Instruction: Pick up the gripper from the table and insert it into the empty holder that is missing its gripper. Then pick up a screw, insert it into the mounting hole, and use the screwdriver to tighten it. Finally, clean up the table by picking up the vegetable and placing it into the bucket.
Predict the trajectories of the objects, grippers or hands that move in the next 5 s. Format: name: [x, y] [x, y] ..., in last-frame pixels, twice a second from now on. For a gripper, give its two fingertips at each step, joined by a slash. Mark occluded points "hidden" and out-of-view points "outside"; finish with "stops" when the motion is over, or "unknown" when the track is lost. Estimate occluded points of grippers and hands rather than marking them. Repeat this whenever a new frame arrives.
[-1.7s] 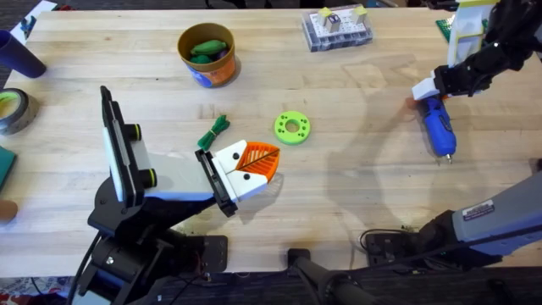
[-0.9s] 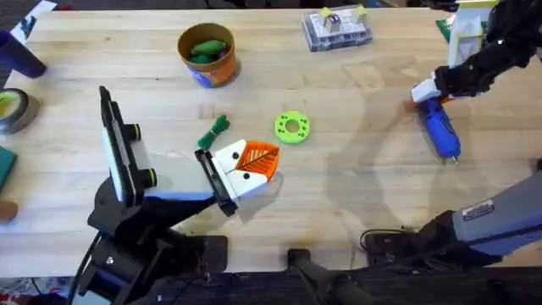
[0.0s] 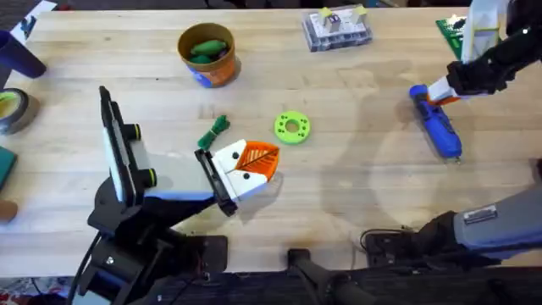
blue electric screwdriver: [436, 123] [436, 123] [436, 123] [436, 123] [436, 123] [444, 112] [469, 79] [478, 48] [386, 42] [295, 36] [237, 45]
right gripper: [426, 101]/[432, 101] [414, 106]/[436, 103] [404, 110]/[439, 106] [404, 115]/[439, 108] [409, 114]/[436, 107] [425, 98]/[439, 93] [454, 56]/[467, 51] [467, 13]/[480, 5] [372, 10]/[383, 3] [277, 7]/[286, 0] [206, 28]/[222, 5]

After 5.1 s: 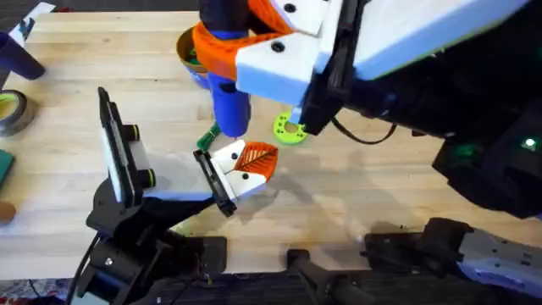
blue electric screwdriver: [227, 48] [225, 49] [222, 53] [219, 56] [219, 61] [217, 66] [215, 67] [214, 68] [213, 69] [209, 78] [206, 84]
right gripper: [194, 33]/[212, 7] [191, 31]/[209, 6] [190, 37]/[207, 11] [188, 43]/[205, 17] [188, 51]/[205, 25] [188, 59]/[203, 34] [186, 61]/[202, 36] [185, 62]/[201, 37] [184, 64]/[199, 39] [181, 77]/[194, 51] [179, 85]/[191, 59]

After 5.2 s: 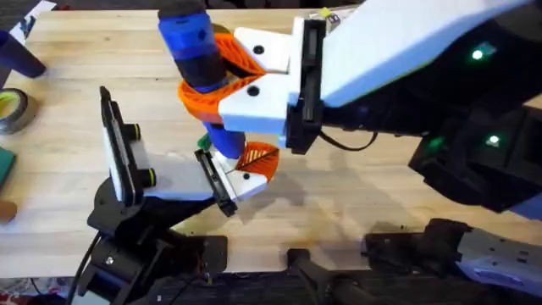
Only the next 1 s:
blue electric screwdriver: [206, 84] [226, 52] [296, 52]
right gripper: [179, 86]/[191, 59] [197, 43]/[212, 18] [273, 46]/[287, 25]

